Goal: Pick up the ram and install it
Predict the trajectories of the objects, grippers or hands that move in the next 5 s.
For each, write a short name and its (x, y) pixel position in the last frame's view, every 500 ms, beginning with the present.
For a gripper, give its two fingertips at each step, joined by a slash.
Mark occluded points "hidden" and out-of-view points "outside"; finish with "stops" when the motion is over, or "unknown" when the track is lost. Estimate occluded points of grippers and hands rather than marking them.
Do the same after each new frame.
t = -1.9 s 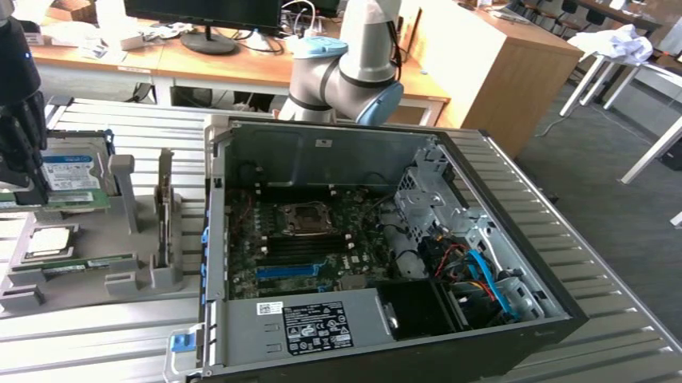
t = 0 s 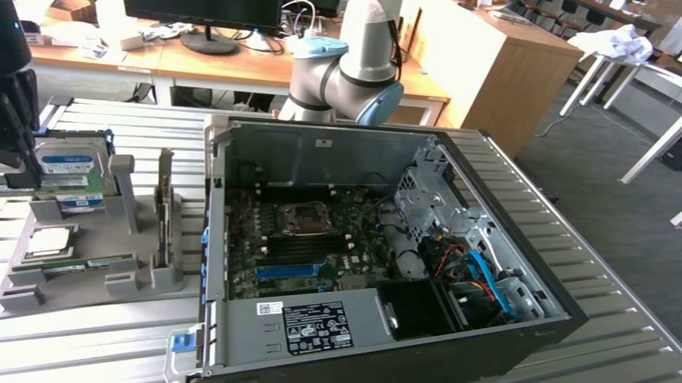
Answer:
green RAM stick: (21, 186) (18, 181) (15, 175) (12, 170) (9, 165) (6, 161) (4, 156) (3, 154) (3, 154) (7, 154) (13, 154)
gripper: (31, 184)/(30, 186) (29, 179)/(28, 181) (27, 174)/(26, 176) (25, 169)/(24, 171) (22, 164)/(21, 166) (20, 159)/(19, 161) (18, 154)/(17, 156) (17, 152)/(16, 154) (17, 152)/(16, 154) (20, 152)/(19, 154) (26, 153)/(25, 154)

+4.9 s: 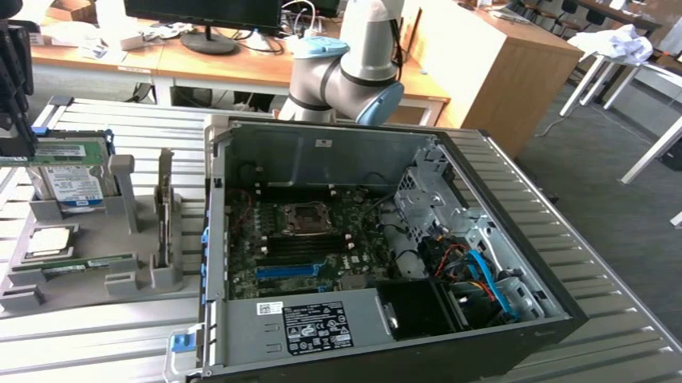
green RAM stick: (12, 154) (18, 154) (24, 154) (32, 155) (38, 155) (44, 155) (50, 155) (55, 155) (61, 155) (66, 155) (72, 155)
gripper: (24, 152)/(23, 154) (31, 153)/(30, 155) (39, 153)/(38, 155) (46, 153)/(45, 155) (53, 153)/(52, 155) (59, 153)/(58, 155) (64, 154)/(63, 156) (70, 154)/(69, 156) (75, 154)/(74, 156) (79, 154)/(79, 156) (84, 154)/(84, 156)

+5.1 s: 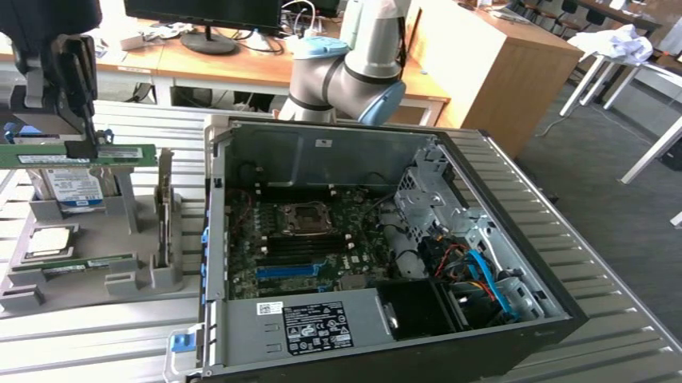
green RAM stick: (74, 155) (78, 156) (82, 156) (86, 156) (91, 156) (96, 156) (101, 156) (106, 156) (111, 157) (116, 157) (120, 157)
gripper: (85, 154)/(85, 156) (90, 154)/(89, 156) (94, 155)/(94, 156) (99, 155)/(98, 157) (103, 155)/(103, 157) (108, 155)/(107, 157) (113, 155)/(112, 157) (117, 155)/(117, 157) (122, 155)/(122, 157) (127, 155)/(127, 157) (132, 156)/(131, 158)

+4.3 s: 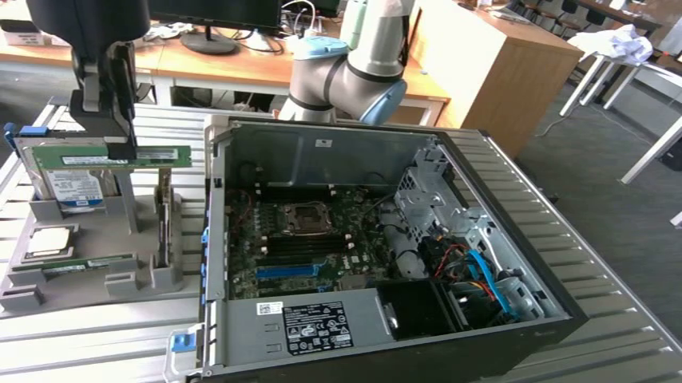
green RAM stick: (114, 157) (118, 157) (123, 157) (127, 157) (131, 157) (135, 157) (139, 157) (143, 157) (147, 158) (152, 159) (157, 159)
gripper: (125, 155)/(125, 157) (130, 156)/(130, 157) (134, 156)/(134, 158) (138, 156)/(138, 158) (142, 156)/(142, 158) (146, 156)/(146, 158) (149, 156)/(149, 158) (153, 156)/(153, 158) (157, 156)/(157, 158) (161, 157)/(161, 158) (167, 157)/(166, 159)

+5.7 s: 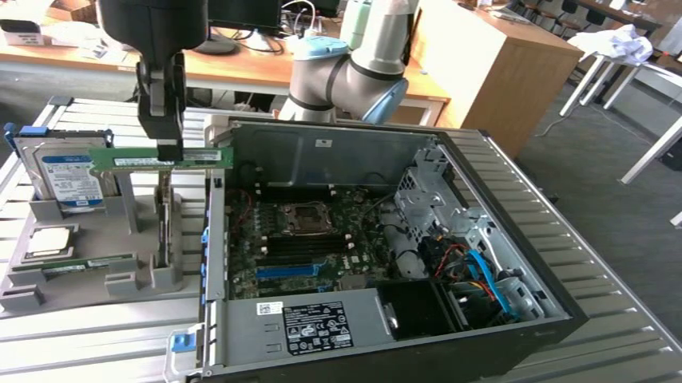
green RAM stick: (162, 159) (165, 159) (169, 159) (172, 159) (176, 160) (178, 160) (181, 160) (183, 160) (186, 160) (190, 160) (194, 160)
gripper: (172, 157)/(171, 159) (175, 157)/(175, 159) (179, 157)/(179, 159) (182, 157)/(182, 159) (185, 157)/(185, 159) (188, 157)/(188, 159) (191, 158)/(191, 159) (194, 158)/(194, 159) (196, 158)/(196, 159) (199, 158)/(199, 160) (203, 158)/(203, 160)

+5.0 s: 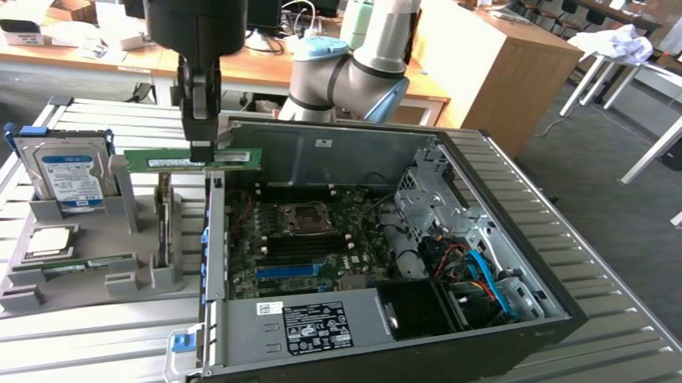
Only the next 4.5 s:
green RAM stick: (194, 160) (197, 160) (200, 160) (204, 161) (207, 161) (210, 161) (214, 161) (219, 161) (223, 161) (226, 161)
gripper: (203, 158)/(203, 160) (206, 158)/(206, 160) (209, 158)/(209, 160) (213, 158)/(213, 160) (216, 158)/(216, 160) (220, 158)/(220, 160) (223, 158)/(223, 160) (228, 159)/(228, 160) (231, 159)/(232, 160) (235, 159)/(235, 161)

